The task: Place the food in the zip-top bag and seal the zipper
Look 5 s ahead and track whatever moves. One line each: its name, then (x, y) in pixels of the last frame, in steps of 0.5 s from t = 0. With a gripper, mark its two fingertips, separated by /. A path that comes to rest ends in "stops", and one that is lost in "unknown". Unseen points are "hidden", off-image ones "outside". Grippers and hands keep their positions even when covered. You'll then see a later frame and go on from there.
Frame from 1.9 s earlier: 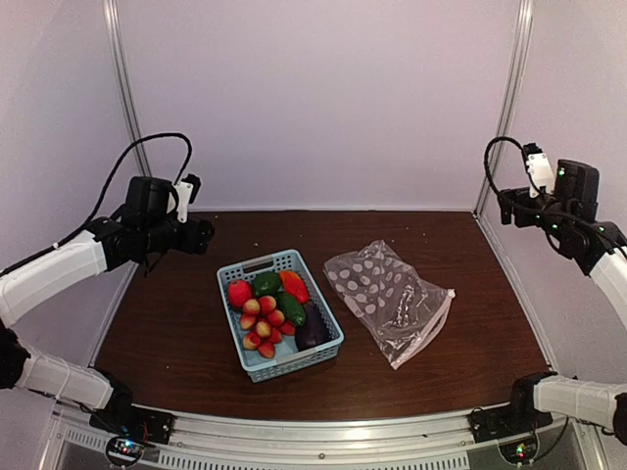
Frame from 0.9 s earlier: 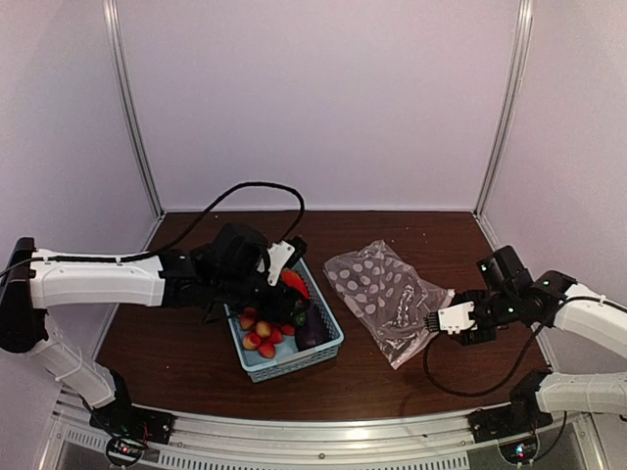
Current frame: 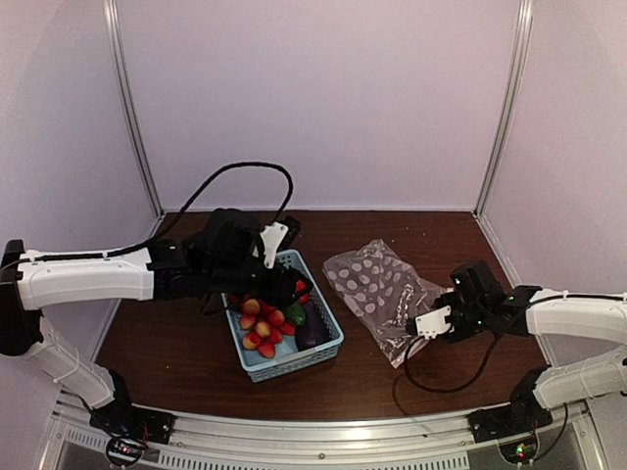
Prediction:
clear zip-top bag: (388, 298) (388, 287) (408, 261) (416, 254) (412, 256) (400, 240) (424, 228) (421, 229) (406, 233) (410, 241) (415, 249)
green cucumber: (291, 308) (291, 308) (291, 308) hidden hidden (280, 267) (289, 255) (350, 255) (391, 264) (402, 256) (413, 247)
robot's left gripper: (292, 277)/(311, 286) (285, 270)/(304, 279) (270, 285)/(297, 298) (278, 301)/(304, 309) (285, 321)/(300, 320) (274, 294)/(287, 293) (282, 278)/(294, 278) (336, 282)/(345, 282) (378, 291)/(386, 289) (395, 273)/(401, 266) (404, 256)/(412, 237)
robot's right gripper: (436, 325)/(433, 308) (429, 312)/(429, 311) (457, 224)/(457, 224) (455, 257)/(455, 257) (445, 259)/(445, 259) (447, 232)/(447, 232) (468, 209)/(468, 209) (438, 233)/(438, 233) (425, 230)/(425, 230) (417, 235)/(417, 235) (416, 253)/(416, 253)

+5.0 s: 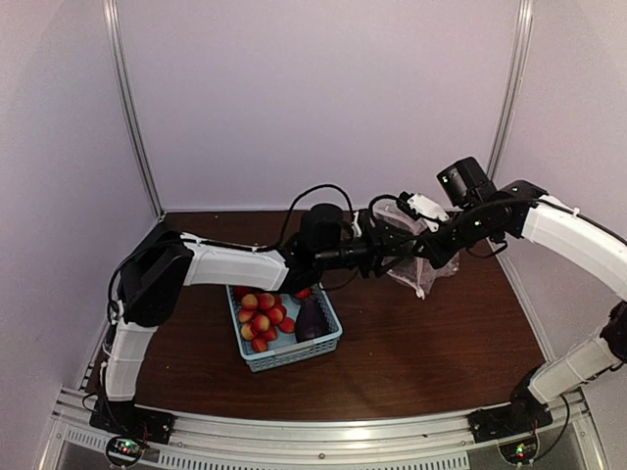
clear zip-top bag: (415, 249) (422, 234) (422, 233) (419, 245) (419, 245) (419, 245) (419, 245) (419, 245) (419, 246) (418, 247) (418, 240)
green cucumber: (413, 247) (424, 253) (426, 259) stops
red lychee bunch: (264, 321) (264, 321) (264, 321) (265, 321) (273, 313) (282, 303) (273, 302) (264, 301) (262, 301) (262, 301) (266, 269)
robot's left gripper: (404, 256)/(412, 237) (391, 241)/(408, 225) (258, 289)/(297, 293) (240, 305)/(272, 313) (257, 297)/(273, 301) (279, 257)/(295, 261) (277, 275)/(299, 285) (227, 261)/(258, 264) (236, 279)/(256, 277) (251, 281)/(256, 281) (258, 251)/(258, 251)
robot's right gripper: (416, 253)/(416, 253) (432, 229)/(432, 229) (437, 239)/(437, 239) (436, 247)/(436, 247) (436, 247)/(436, 247) (436, 247)/(436, 247) (436, 247)/(436, 247) (436, 247)/(436, 247) (436, 247)/(436, 247) (436, 249)/(436, 249) (437, 244)/(437, 244)

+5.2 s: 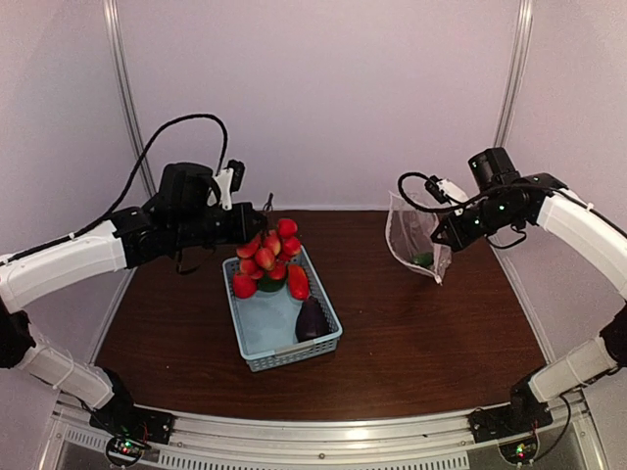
clear zip-top bag: (417, 236) (411, 241) (411, 244) (410, 250) (419, 260) (438, 263) (444, 261) (431, 252) (430, 232) (446, 238) (435, 270)
green cucumber: (423, 259) (417, 263) (413, 263) (415, 267) (434, 287) (459, 292) (463, 289) (439, 277) (427, 249) (438, 234) (431, 260)
red lychee bunch: (268, 249) (345, 232) (392, 221) (399, 227) (396, 244) (419, 261) (430, 273) (420, 281) (423, 270) (449, 260) (442, 285)
robot's left gripper: (266, 222)/(266, 222) (339, 199)/(340, 199) (384, 191)/(384, 191) (397, 195)/(397, 195) (389, 221)/(389, 221) (419, 239)/(419, 239) (432, 231)/(445, 229) (404, 184)/(431, 183) (315, 246)/(347, 251) (289, 301)/(325, 306) (292, 327)/(323, 327)
robot's right gripper: (435, 239)/(435, 239) (427, 241)/(427, 241) (422, 241)/(422, 241) (417, 242)/(417, 242) (425, 231)/(425, 231) (424, 218)/(424, 218) (426, 221)/(426, 221) (440, 220)/(440, 220) (464, 180)/(464, 180) (446, 237)/(446, 237) (441, 254)/(441, 254)

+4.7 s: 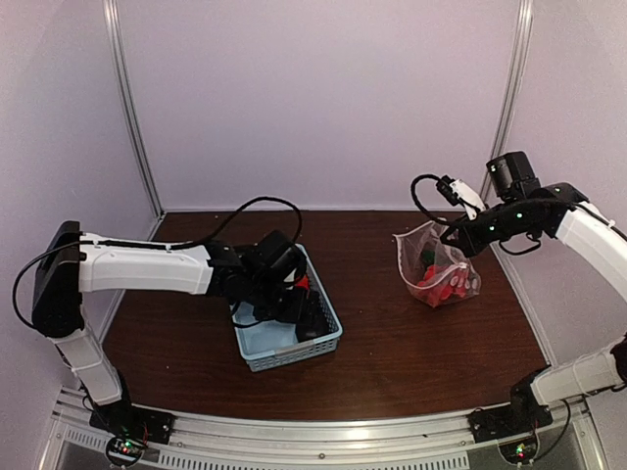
clear zip-top bag: (437, 266) (434, 273) (434, 273) (437, 270) (431, 268) (427, 267) (427, 274) (425, 275) (414, 259) (415, 257) (417, 255)
red lychee bunch: (443, 285) (442, 285) (442, 285) (437, 291) (430, 293) (425, 297) (423, 307) (421, 312) (416, 299) (416, 291) (415, 282)
purple eggplant: (312, 319) (312, 319) (296, 289) (388, 258) (401, 246) (407, 235) (407, 226) (410, 227) (394, 273) (397, 268) (400, 262)
robot's left gripper: (286, 315)/(320, 317) (297, 330)/(326, 329) (282, 297)/(310, 297) (374, 268)/(397, 274) (401, 254)/(422, 259) (392, 248)/(415, 252) (399, 245)/(423, 249) (393, 221)/(430, 233) (372, 215)/(406, 218) (369, 237)/(380, 235) (413, 196)/(413, 196)
robot's right gripper: (443, 240)/(443, 240) (441, 257)/(441, 257) (441, 256)/(441, 256) (441, 247)/(441, 247) (434, 237)/(434, 237) (432, 237)/(432, 237) (434, 235)/(434, 235) (439, 217)/(439, 217) (437, 218)/(437, 218) (435, 226)/(435, 226) (471, 184)/(471, 184)

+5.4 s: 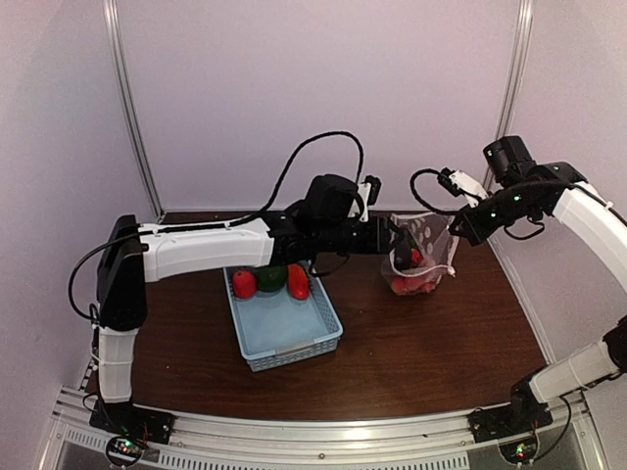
clear zip-top bag: (418, 254) (414, 261) (409, 268) (409, 268) (409, 269) (409, 269) (409, 269) (411, 267) (415, 265) (420, 262) (422, 263)
red lychee bunch: (414, 274) (412, 277) (410, 280) (409, 280) (409, 280) (409, 280) (409, 280) (411, 281) (413, 284) (420, 286) (423, 295)
purple eggplant: (403, 257) (398, 264) (394, 272) (394, 272) (394, 272) (394, 272) (394, 272) hidden hidden hidden hidden
orange-red mango: (298, 281) (298, 281) (299, 282) (302, 281) (305, 279) (301, 281) (330, 266) (375, 264) (417, 277) (422, 256) (417, 240)
robot's left gripper: (389, 238)/(404, 237) (296, 256)/(323, 257) (284, 287)/(305, 286) (291, 286)/(308, 285) (291, 283)/(312, 281) (299, 282)/(313, 280) (306, 260)/(321, 259) (390, 269)/(402, 271) (420, 292)/(432, 289) (415, 257)/(427, 245) (413, 255)/(431, 238)
robot's right gripper: (453, 231)/(453, 231) (436, 243)/(436, 243) (437, 246)/(437, 246) (436, 248)/(436, 248) (436, 248)/(436, 248) (436, 248)/(436, 248) (436, 248)/(436, 248) (440, 241)/(440, 241) (441, 235)/(441, 235) (442, 236)/(442, 236) (440, 229)/(440, 229)

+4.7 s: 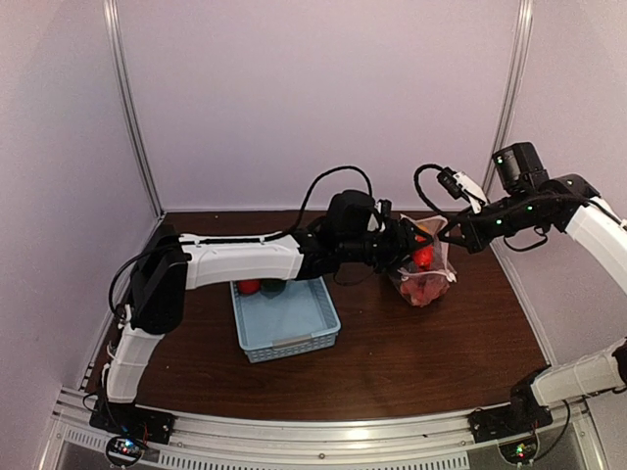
clear zip-top bag: (421, 261) (422, 264) (423, 267) (419, 268) (421, 266) (419, 274) stops
green cucumber: hidden hidden (436, 283) (429, 275) (418, 266) stops
red lychee bunch: (422, 287) (423, 299) (424, 311) (424, 306) stops
orange-red mango: (421, 246) (415, 238) (409, 230) (401, 269) (402, 291) (399, 298) stops
dark green pepper: (272, 280) (273, 278) (273, 276) (273, 276) (273, 276) (273, 276) (273, 276) (275, 274) (293, 265) (325, 250) (358, 235)
robot's left gripper: (416, 255)/(431, 240) (412, 250)/(431, 234) (408, 220)/(440, 203) (396, 195)/(432, 188) (283, 234)/(317, 236) (259, 271)/(288, 278) (260, 272)/(286, 280) (265, 273)/(288, 279) (265, 272)/(289, 278) (263, 263)/(284, 268) (335, 241)/(356, 248)
robot's right gripper: (441, 237)/(441, 237) (438, 228)/(438, 228) (443, 203)/(443, 203) (439, 214)/(439, 214) (445, 220)/(445, 220) (444, 230)/(444, 230) (447, 240)/(447, 240) stops

